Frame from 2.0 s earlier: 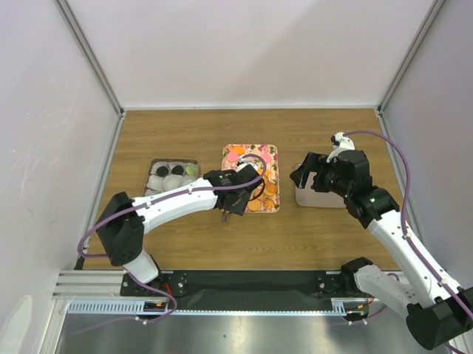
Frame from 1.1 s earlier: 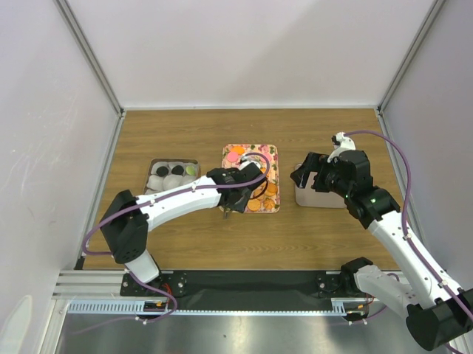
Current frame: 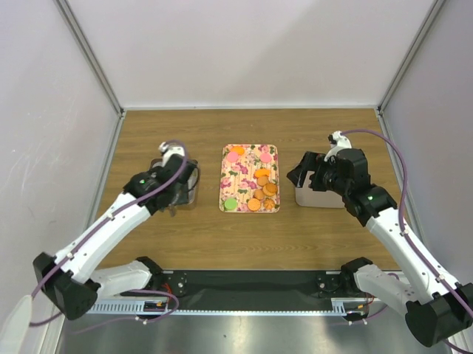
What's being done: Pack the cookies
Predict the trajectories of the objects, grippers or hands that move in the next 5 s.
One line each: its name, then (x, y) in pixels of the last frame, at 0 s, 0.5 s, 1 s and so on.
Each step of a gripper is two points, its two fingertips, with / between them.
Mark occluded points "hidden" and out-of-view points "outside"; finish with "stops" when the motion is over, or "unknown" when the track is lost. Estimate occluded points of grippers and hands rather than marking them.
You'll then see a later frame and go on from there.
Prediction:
metal tongs: (181, 189) (160, 192) (157, 193) (156, 193) (156, 193) (170, 189) (221, 176) (254, 181) (256, 185) (253, 191) (250, 194)
robot's left gripper: (173, 195)/(182, 195) (153, 201)/(162, 199) (153, 205)/(161, 202) (151, 206)/(161, 203) (151, 206)/(161, 203) (152, 204)/(162, 200) (209, 185)/(221, 186) (246, 193)/(257, 196) (244, 196)/(255, 200) (243, 201)/(254, 204) (244, 203)/(252, 206)
robot's right gripper: (288, 174)/(310, 176) (284, 177)/(305, 178) (283, 178)/(304, 179) (283, 178)/(304, 179) (283, 180)/(303, 181) (283, 181)/(303, 182) (288, 182)/(310, 184) (295, 183)/(318, 186) stops

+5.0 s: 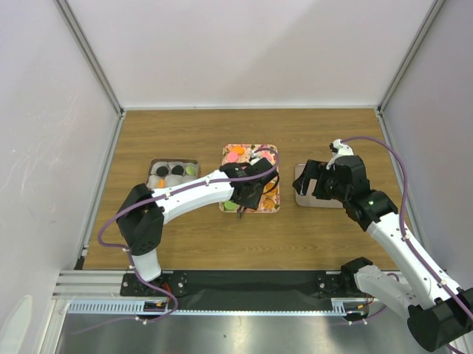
metal tongs: (251, 195) (245, 190) (217, 192) (187, 194) (171, 194) (176, 189) (186, 186) (220, 195) (242, 201) (242, 206) (240, 206)
robot's left gripper: (244, 203)/(252, 206) (236, 200)/(244, 202) (203, 195)/(212, 196) (163, 205)/(172, 204) (164, 205)/(173, 204) (163, 204)/(174, 202) (183, 191)/(194, 191) (230, 206)/(241, 209) (236, 210)/(246, 213) (235, 215)/(244, 218) (238, 216)/(243, 217)
robot's right gripper: (294, 183)/(317, 186) (294, 183)/(317, 186) (289, 181)/(311, 184) (280, 183)/(302, 185) (278, 184)/(300, 185) (278, 184)/(300, 185) (279, 184)/(301, 185) (285, 184)/(308, 186) stops

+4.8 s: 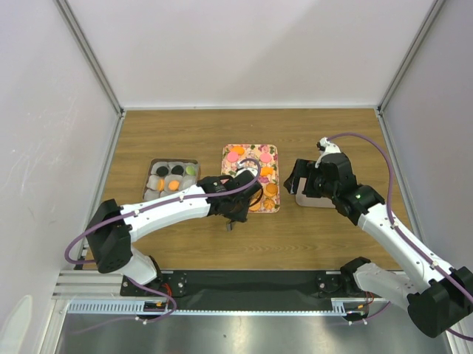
round orange cookie: (257, 194) (248, 188) (227, 173) (197, 170) hidden (187, 183) (187, 184) (186, 184) hidden hidden hidden
metal tongs: (242, 207) (235, 203) (215, 192) (188, 192) (179, 198) (180, 197) (180, 192) (181, 184) (208, 182) (241, 182) (254, 188)
robot's left gripper: (238, 216)/(243, 217) (233, 213)/(237, 214) (212, 198)/(217, 199) (177, 199)/(182, 199) (176, 205)/(180, 205) (177, 204)/(183, 203) (176, 204)/(184, 204) (176, 194)/(184, 193) (198, 190)/(207, 191) (236, 193)/(246, 196) (248, 200)/(258, 204)
robot's right gripper: (285, 183)/(308, 185) (285, 183)/(308, 185) (284, 183)/(307, 185) (280, 184)/(303, 186) (279, 184)/(301, 185) (279, 184)/(301, 185) (279, 184)/(301, 185) (278, 184)/(301, 185) (282, 183)/(304, 185) (294, 182)/(318, 185) (297, 182)/(321, 185)

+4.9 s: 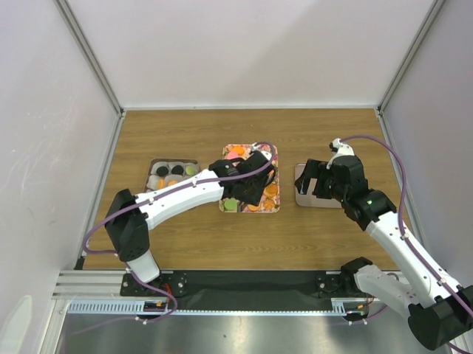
metal tongs: (253, 187) (256, 191) (258, 196) (260, 200) (260, 201) (261, 200) (259, 198) (244, 193) (207, 196) (168, 211) (158, 214)
robot's left gripper: (246, 197)/(256, 201) (247, 205)/(257, 210) (248, 205)/(258, 211) (248, 205)/(258, 211) (248, 206)/(259, 211) (250, 205)/(259, 211) (249, 204)/(257, 208) (242, 197)/(249, 201) (197, 200)/(205, 202) (163, 217)/(172, 217) (151, 224)/(160, 222)
robot's right gripper: (297, 182)/(320, 185) (297, 182)/(321, 185) (297, 182)/(321, 184) (297, 182)/(321, 184) (298, 182)/(321, 184) (297, 182)/(321, 184) (297, 182)/(321, 184) (297, 182)/(320, 185) (287, 183)/(309, 184) (275, 186)/(296, 186) (272, 193)/(293, 192)

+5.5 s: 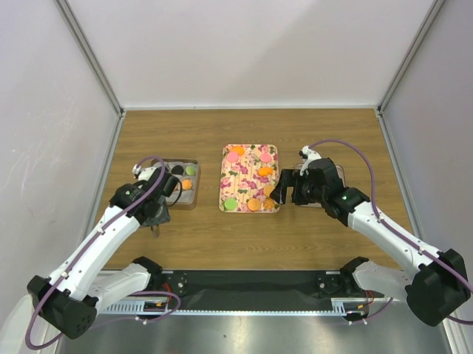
metal tongs: (155, 212) (155, 212) (154, 211) (154, 209) (174, 198) (212, 198) (224, 207) (223, 213) (222, 218) (222, 220) (222, 223)
robot's left gripper: (150, 221)/(160, 219) (149, 221)/(159, 219) (149, 221)/(159, 218) (152, 219)/(162, 216) (167, 205)/(176, 203) (214, 205)/(224, 206) (215, 217)/(226, 220) (213, 223)/(225, 226) (213, 227)/(224, 230) (213, 228)/(223, 231) (213, 230)/(223, 234)
robot's right gripper: (271, 195)/(291, 194) (270, 196)/(291, 195) (270, 197)/(291, 195) (270, 197)/(291, 195) (273, 195)/(295, 194) (279, 191)/(301, 192) stops

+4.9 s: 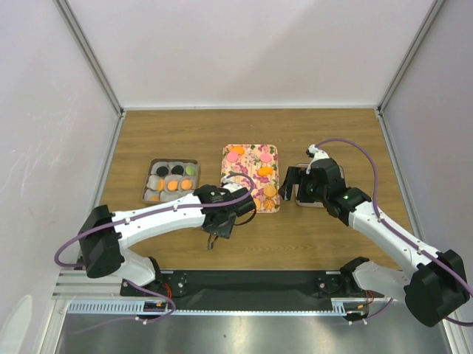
metal tongs: (222, 223) (223, 222) (223, 219) (221, 212) (209, 208) (178, 204) (169, 209) stops
robot's left gripper: (212, 231)/(222, 234) (212, 231)/(222, 234) (214, 227)/(222, 230) (212, 220)/(220, 222) (204, 215)/(211, 217) (171, 213)/(179, 212) (163, 219)/(171, 219) (163, 221)/(171, 220) stops

